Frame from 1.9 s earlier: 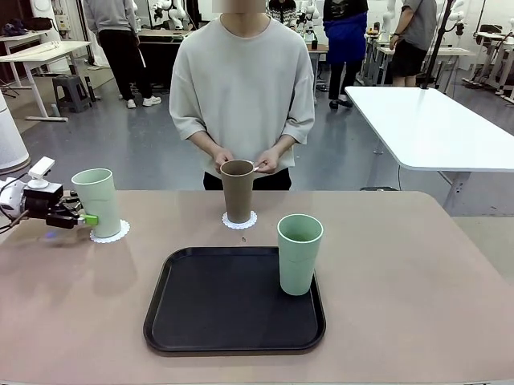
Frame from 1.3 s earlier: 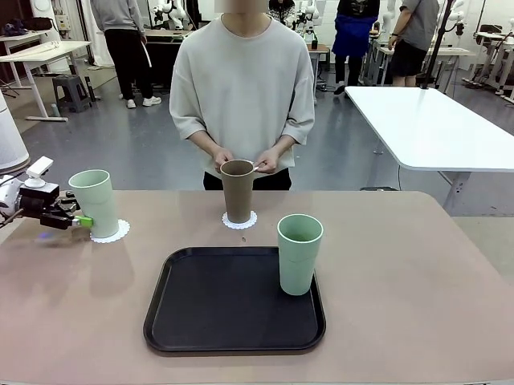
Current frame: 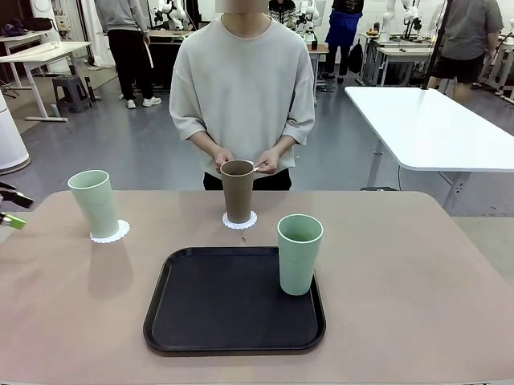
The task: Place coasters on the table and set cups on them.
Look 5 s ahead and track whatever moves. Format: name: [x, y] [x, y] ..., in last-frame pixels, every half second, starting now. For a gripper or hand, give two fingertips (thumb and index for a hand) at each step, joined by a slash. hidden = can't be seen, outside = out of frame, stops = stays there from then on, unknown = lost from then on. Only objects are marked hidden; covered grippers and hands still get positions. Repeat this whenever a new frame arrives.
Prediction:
white scalloped coaster: [243, 167] [243, 167] [243, 167] [243, 167] [243, 167] [244, 167] [244, 167] [244, 167] [250, 165] [303, 179] [359, 211]
hand on the right: [255, 165]/[254, 171] [255, 165]/[254, 171] [255, 165]/[254, 171] [255, 165]/[254, 171] [255, 165]/[254, 171] [255, 165]/[254, 171] [255, 165]/[255, 171] [255, 165]/[255, 171] [259, 164]/[260, 170] [311, 174]/[317, 177] [362, 202]/[370, 202]
robot's left gripper: [28, 226]/[37, 206] [38, 203]/[34, 181] [45, 214]/[25, 198] [42, 214]/[23, 200] [43, 215]/[24, 200] [57, 186]/[34, 191] outside outside outside stops

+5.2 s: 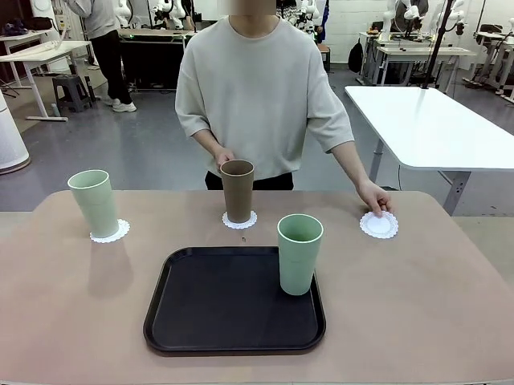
hand on the left: [233, 162]/[230, 170] [230, 163]/[229, 171] [233, 163]/[227, 172] [231, 161]/[224, 173] [223, 177]/[215, 186] [211, 190]/[205, 197] [203, 193]/[201, 201] stops
hand on the right: [380, 215]/[388, 213] [324, 184]/[333, 185] [239, 162]/[243, 171] [229, 160]/[234, 171] [248, 176]/[254, 185] [273, 189]/[278, 196] [290, 191]/[293, 199] stops
robot's right gripper: outside outside outside/[502, 170] [471, 161]/[446, 181] [460, 167]/[438, 187] [429, 156]/[418, 178] [382, 180]/[395, 204] [392, 201]/[419, 226] [390, 200]/[417, 225] [365, 219]/[390, 243] [345, 224]/[365, 246]

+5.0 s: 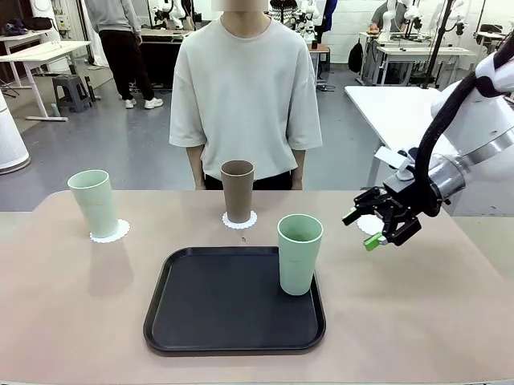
robot's right gripper: [345, 224]/[365, 246] [338, 226]/[359, 248] [335, 224]/[356, 247] [331, 221]/[349, 245] [324, 230]/[345, 254] [315, 235]/[335, 260] [308, 233]/[326, 258] [304, 236]/[323, 260] [299, 242]/[318, 266] [293, 245]/[313, 269] [286, 249]/[306, 272]

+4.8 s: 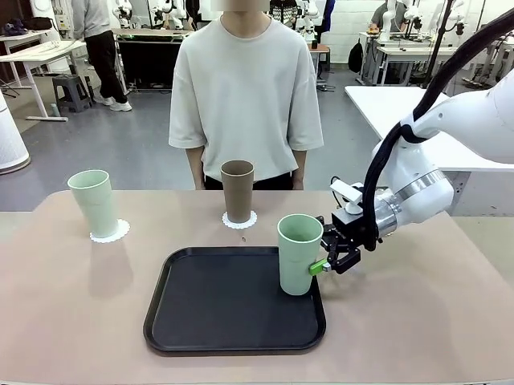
light green cup: [299, 253] [299, 253] [300, 255] [302, 226] [307, 192] [310, 178] [345, 167] [389, 155] [406, 151] [411, 149] [411, 153]
robot's right gripper: [289, 247]/[309, 270] [284, 262]/[293, 272] [285, 261]/[297, 273] [285, 235]/[303, 256] [293, 188]/[310, 209] [295, 183]/[310, 203] [325, 174]/[338, 189] [377, 156]/[388, 170] [394, 153]/[403, 168] stops

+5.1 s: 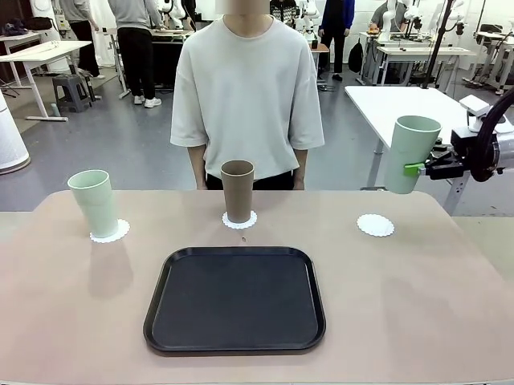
light green cup: [410, 154] [402, 168] [392, 184] [391, 188] [388, 192] [386, 197] stops
robot's right gripper: [396, 155]/[404, 169] [389, 170]/[397, 182] [379, 185]/[389, 198] [377, 189]/[388, 201] [374, 192]/[385, 205] [372, 197]/[384, 210] [373, 197]/[384, 210] [372, 197]/[383, 210] [372, 200]/[383, 213] [372, 201]/[384, 214] [372, 201]/[386, 216]

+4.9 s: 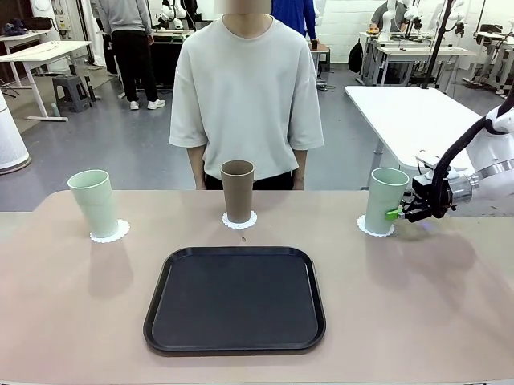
robot's right gripper: [372, 201]/[386, 216] [372, 201]/[386, 216] [374, 200]/[388, 215] [376, 205]/[392, 219] [382, 208]/[400, 221] [388, 205]/[406, 219] [397, 201]/[411, 215] [467, 186]/[474, 199] [463, 179]/[453, 183] [450, 182]/[422, 184] [449, 184]/[421, 186]

